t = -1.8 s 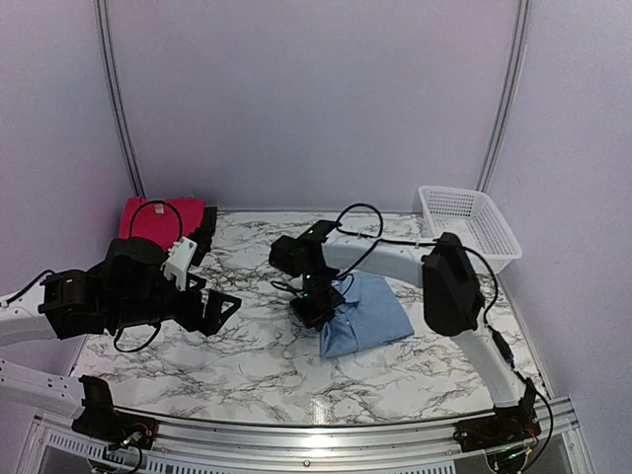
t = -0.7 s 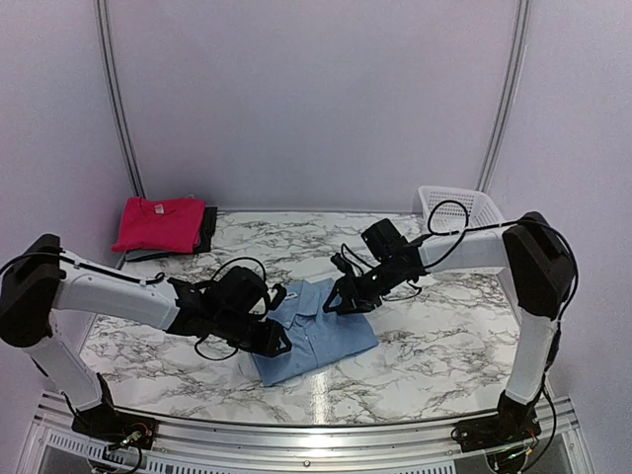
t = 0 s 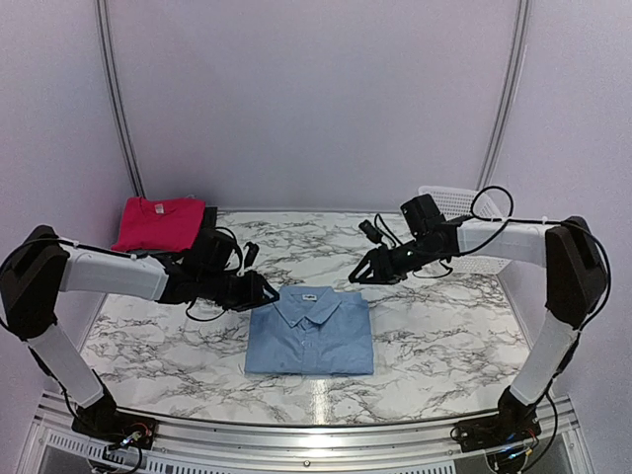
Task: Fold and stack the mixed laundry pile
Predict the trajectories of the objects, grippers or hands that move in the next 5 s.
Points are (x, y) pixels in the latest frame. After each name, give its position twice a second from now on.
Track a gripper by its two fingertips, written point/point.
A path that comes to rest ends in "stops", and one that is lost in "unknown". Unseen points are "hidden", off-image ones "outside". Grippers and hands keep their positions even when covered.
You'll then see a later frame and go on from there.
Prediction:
light blue collared shirt: (309, 332) (309, 332) (309, 332) (309, 332) (310, 329) (307, 325) (305, 319) stops
robot's left gripper: (268, 300)/(277, 297) (260, 295)/(273, 292) (256, 304)/(267, 301) (252, 306)/(258, 304) (255, 300)/(255, 300) (249, 305)/(249, 305) (229, 285)/(252, 277) (206, 308)/(230, 288) (199, 319)/(221, 295) (196, 326)/(218, 302) (203, 325)/(221, 299)
robot's right gripper: (350, 280)/(359, 282) (360, 298)/(371, 298) (361, 307)/(367, 307) (363, 306)/(363, 306) (363, 298)/(363, 298) (357, 300)/(357, 300) (348, 262)/(360, 261) (273, 324)/(280, 311) (250, 369)/(255, 356) (249, 364)/(250, 357) (252, 328)/(252, 328)

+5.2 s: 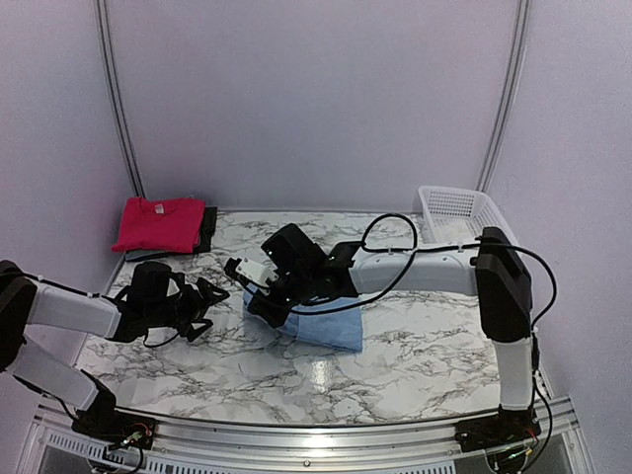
light blue collared shirt: (306, 313) (304, 316) (306, 313) (291, 293) (258, 257) (227, 223) (213, 209) (207, 197) (195, 186) (175, 203) (165, 212)
robot's left gripper: (212, 322)/(229, 294) (247, 315)/(260, 286) (262, 302)/(262, 302) (264, 273)/(264, 273) (242, 219)/(242, 219) (206, 199)/(206, 199) (195, 181)/(195, 181) (194, 174)/(194, 174) (178, 160)/(178, 160) (144, 183)/(144, 183) (126, 214)/(133, 213)
robot's right gripper: (250, 312)/(250, 312) (242, 314)/(242, 314) (242, 316)/(243, 314) (279, 276)/(306, 255) (312, 284)/(342, 267) (330, 271)/(361, 260) (335, 269)/(365, 259) (334, 271)/(363, 260) (331, 273)/(360, 262) (328, 271)/(356, 261) (331, 262)/(359, 255)

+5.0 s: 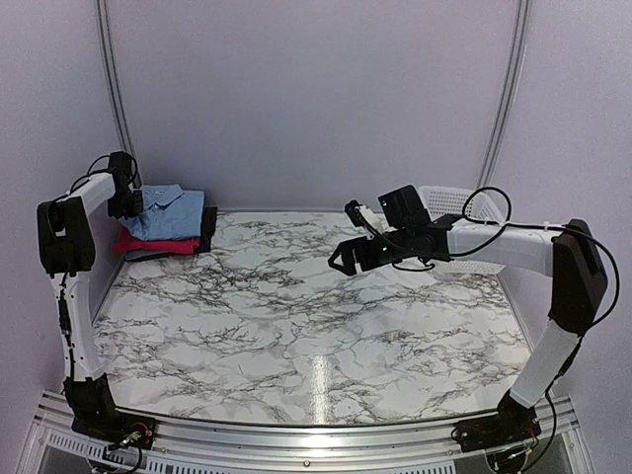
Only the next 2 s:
robot's left gripper: (126, 214)/(133, 213) (96, 218)/(125, 216) (117, 187)/(144, 176) (124, 210)/(146, 194) (115, 207)/(139, 192)
robot's right gripper: (331, 262)/(359, 255) (342, 253)/(371, 247) (345, 255)/(375, 250) (344, 255)/(374, 253) (348, 247)/(378, 245)

